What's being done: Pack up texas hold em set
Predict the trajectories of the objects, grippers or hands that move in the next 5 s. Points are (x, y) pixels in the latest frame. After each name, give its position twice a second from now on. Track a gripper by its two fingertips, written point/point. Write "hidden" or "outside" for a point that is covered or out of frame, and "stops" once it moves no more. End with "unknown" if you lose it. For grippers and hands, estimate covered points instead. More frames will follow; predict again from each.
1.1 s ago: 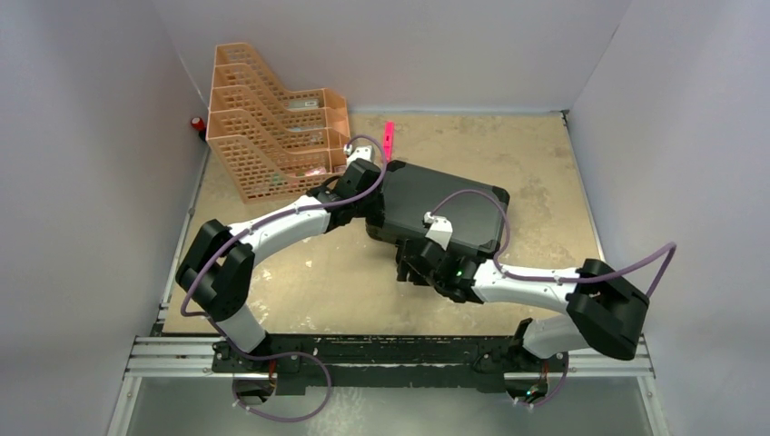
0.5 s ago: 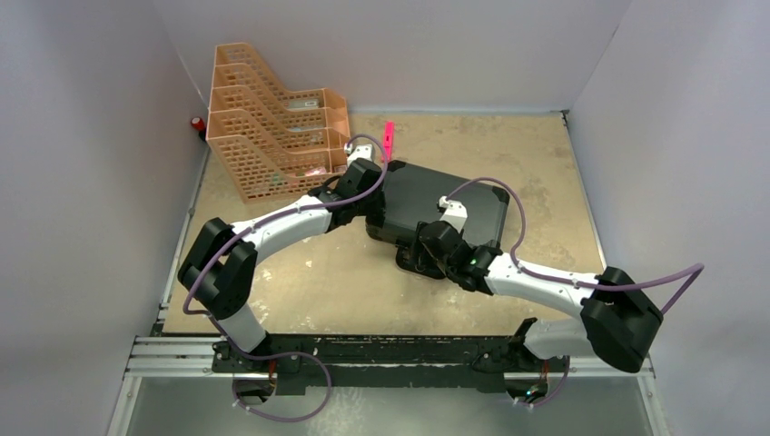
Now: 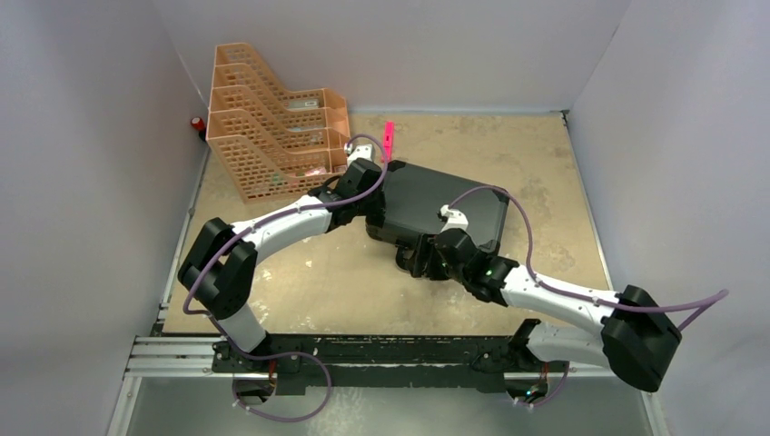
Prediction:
robot's left gripper: (369, 205)/(383, 204) (370, 205)/(383, 204) (370, 205)/(382, 204) (370, 204)/(383, 203) (370, 204)/(383, 203) (368, 204)/(385, 203) (370, 209)/(386, 207) (370, 209)/(385, 207) (371, 209)/(384, 207) (371, 208)/(384, 206) (344, 205)/(361, 204)
robot's right gripper: (407, 263)/(429, 263) (399, 274)/(420, 273) (402, 262)/(423, 263) (407, 253)/(428, 256) (409, 246)/(428, 251) (411, 241)/(430, 244) (418, 254)/(420, 254) (426, 257)/(427, 257) (427, 258)/(427, 258) (427, 258)/(427, 258) (415, 228)/(418, 228)

